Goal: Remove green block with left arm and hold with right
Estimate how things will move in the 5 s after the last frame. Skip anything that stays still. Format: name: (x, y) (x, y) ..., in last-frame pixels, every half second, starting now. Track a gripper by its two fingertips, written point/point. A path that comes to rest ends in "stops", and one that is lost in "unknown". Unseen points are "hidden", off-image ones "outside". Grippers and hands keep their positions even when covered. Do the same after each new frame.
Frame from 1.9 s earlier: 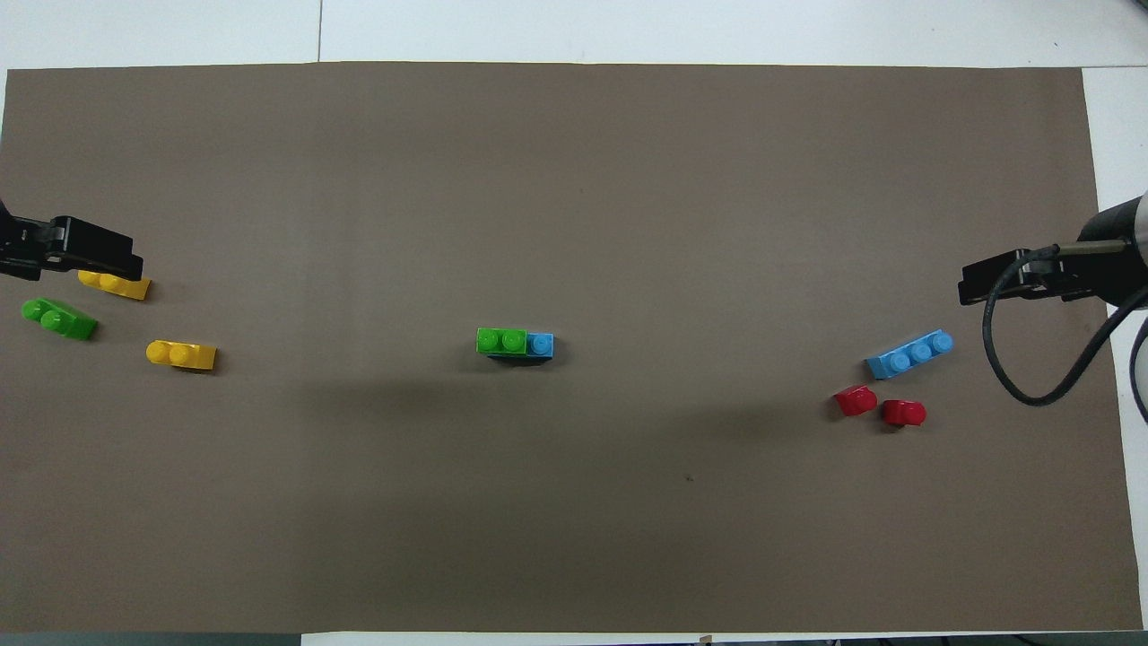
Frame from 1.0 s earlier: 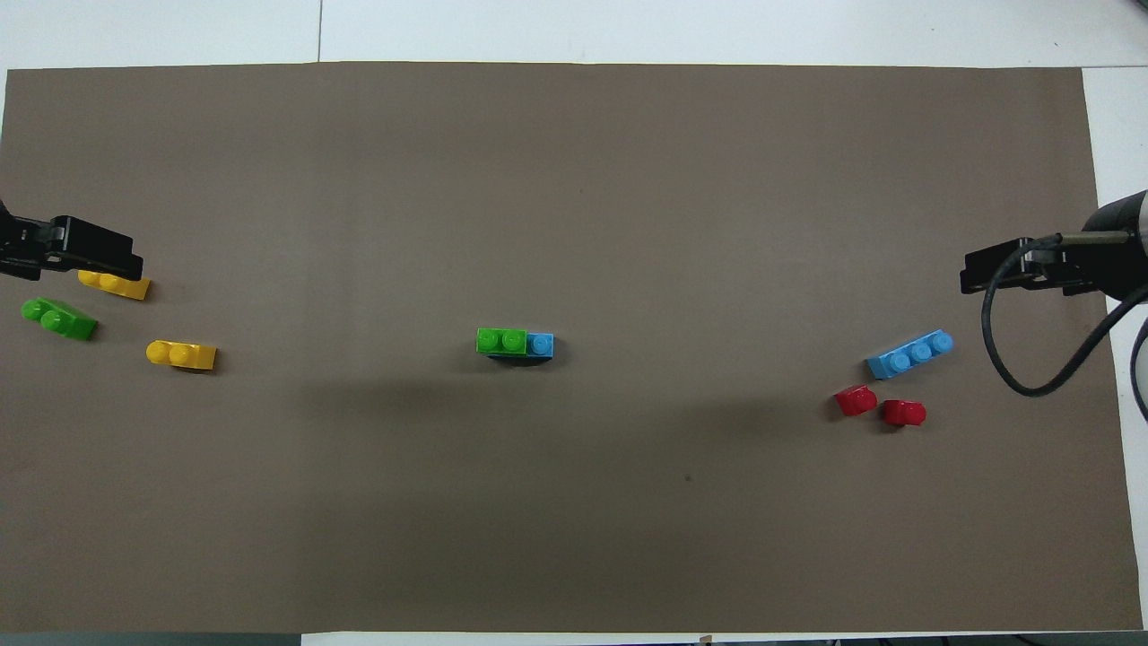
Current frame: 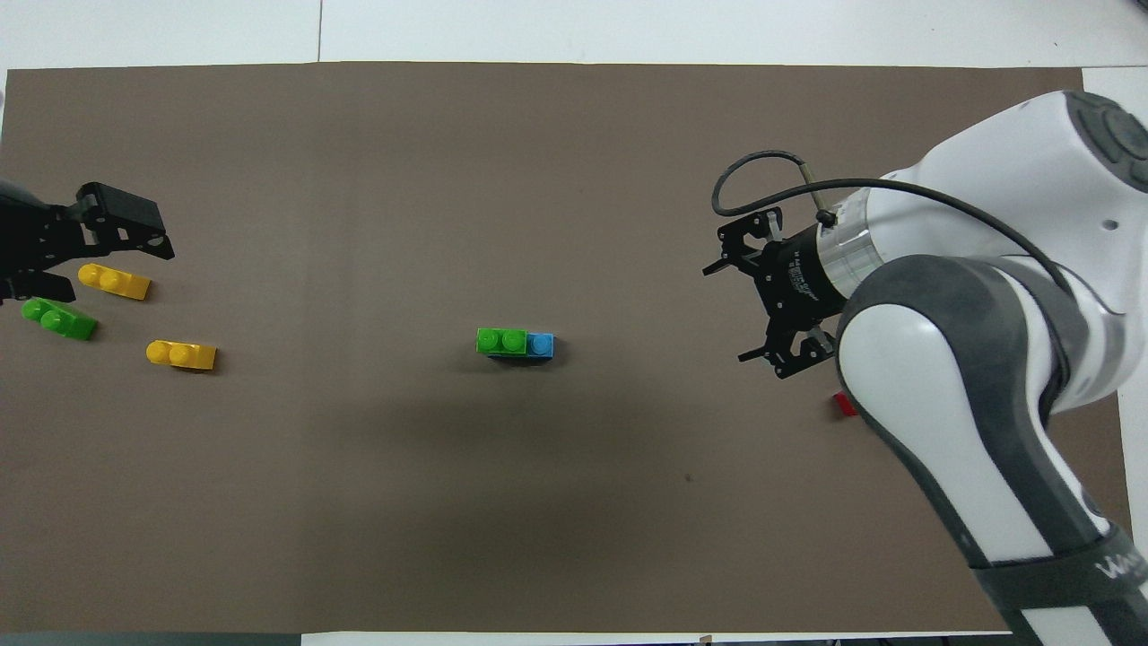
green block: (502, 341) (502, 341) (502, 341) (502, 341) (502, 341) (502, 341) (508, 344) (509, 345) (509, 343) (506, 336) (471, 315)
long blue block: (517, 346) (517, 346) (517, 346) (517, 346) (517, 346) (517, 346) (521, 348) (522, 348) (522, 346) (521, 345) (538, 332)
robot's left gripper: (158, 247)/(65, 286) (291, 292)/(222, 360) (393, 310)/(375, 395) (468, 320)/(467, 397) (477, 316)/(480, 387) (475, 308)/(482, 377) (476, 307)/(484, 374) (478, 306)/(486, 370) (484, 308)/(490, 363) (490, 326)/(492, 350) (452, 298)/(456, 324)
robot's right gripper: (747, 351)/(713, 274) (635, 360)/(622, 284) (577, 383)/(571, 313) (554, 388)/(552, 322) (547, 384)/(547, 321) (537, 376)/(537, 336) (547, 358)/(547, 334) stops

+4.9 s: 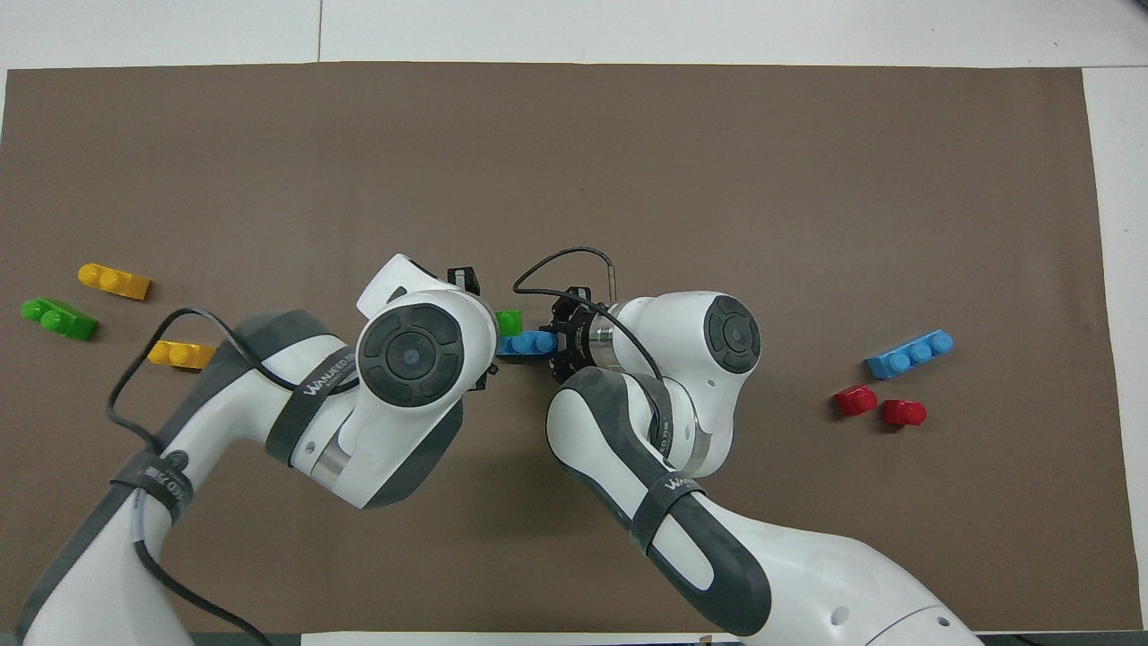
green block: (495, 321) (383, 292) (253, 278) (219, 265) (219, 252) stops
long blue block: (518, 345) (611, 286) (765, 246) (815, 273) (820, 287) stops
robot's left gripper: (474, 309)/(477, 335) (367, 269)/(368, 297) (243, 254)/(237, 280) (210, 241)/(201, 265) (214, 228)/(202, 249) (201, 226)/(191, 246) (207, 223)/(193, 250) (189, 194)/(158, 249) (165, 192)/(110, 241) (138, 218)/(54, 246) (111, 262)/(15, 276)
robot's right gripper: (545, 353)/(545, 330) (577, 323)/(575, 299) (782, 254)/(777, 229) (833, 280)/(829, 258) (840, 297)/(835, 275) (856, 309)/(843, 250) (896, 290)/(858, 220) (998, 303)/(910, 270) (1037, 281)/(941, 285) (1053, 283)/(955, 288) (1053, 285)/(955, 290)

